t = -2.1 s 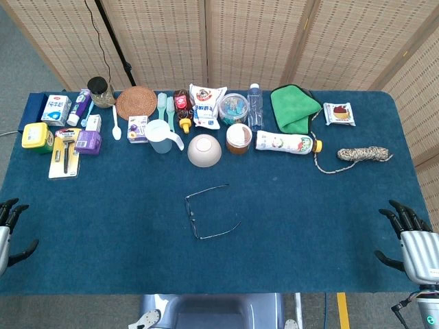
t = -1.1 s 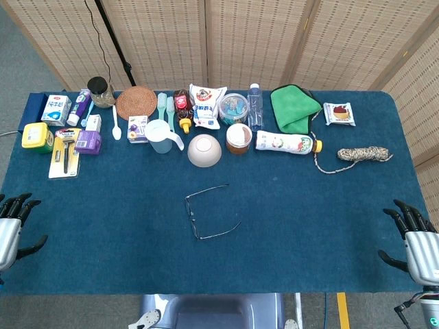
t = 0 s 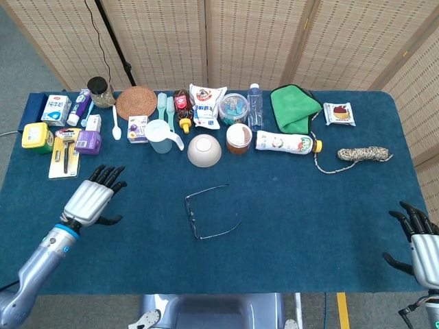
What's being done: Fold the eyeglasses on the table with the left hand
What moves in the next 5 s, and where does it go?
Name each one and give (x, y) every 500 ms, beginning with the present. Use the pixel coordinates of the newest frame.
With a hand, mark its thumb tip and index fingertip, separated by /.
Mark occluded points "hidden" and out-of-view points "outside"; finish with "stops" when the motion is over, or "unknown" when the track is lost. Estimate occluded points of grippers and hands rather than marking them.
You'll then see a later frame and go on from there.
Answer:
thin dark-framed eyeglasses: (208, 212) (208, 212) (208, 212) (208, 212) (209, 212) (212, 212) (211, 215) (208, 219) (196, 204) (194, 201) (193, 201)
left robot hand: (122, 217)/(127, 184) (152, 212)/(158, 181) (172, 215)/(178, 184) (184, 219)/(191, 188) (190, 218)/(196, 190) (195, 217)/(198, 191) (194, 218)/(197, 193) (189, 221)/(194, 196) (186, 222)/(190, 196) (187, 220)/(197, 189) (195, 222)/(213, 188)
right robot hand: (383, 253)/(389, 212) (385, 252)/(392, 211) (391, 253)/(399, 212) (396, 255)/(405, 214) (400, 256)/(410, 216) (402, 256)/(412, 217) (402, 256)/(412, 218) (401, 256)/(411, 219) (401, 257)/(410, 219) (401, 257)/(411, 219) (407, 259)/(418, 222)

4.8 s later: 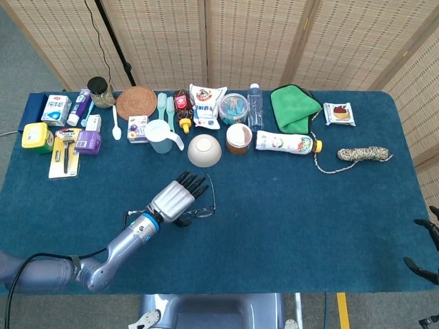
thin dark-framed eyeglasses: (193, 201) (193, 201) (193, 202) (191, 204) (189, 206) (187, 208) (184, 208) (183, 208) (184, 209) (189, 209) (188, 216)
left robot hand: (191, 221)/(209, 186) (201, 222)/(220, 189) (204, 221)/(219, 195) (203, 221)/(215, 196) (199, 221)/(213, 196) (195, 219)/(211, 197) (191, 217)/(206, 200) (191, 217)/(205, 201) (192, 217)/(206, 203) (199, 215)/(214, 198) (196, 226)/(217, 203)
right robot hand: (404, 258)/(414, 221) (412, 260)/(423, 223) (414, 261)/(425, 224) stops

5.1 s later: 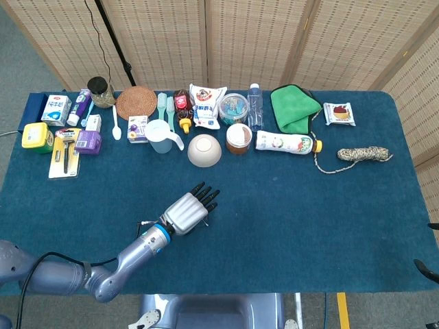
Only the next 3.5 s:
left robot hand: (195, 228)/(217, 204) (207, 241)/(226, 202) (211, 241)/(221, 199) (213, 239)/(218, 199) (212, 237)/(216, 199) (202, 234)/(206, 194) (159, 224)/(158, 183) (108, 227)/(99, 184)
right robot hand: (414, 260)/(427, 225) (410, 258)/(423, 223) (409, 258)/(422, 223) (413, 260)/(425, 224) (414, 260)/(427, 225) (412, 258)/(424, 223) (398, 255)/(407, 217) (386, 250)/(392, 211)

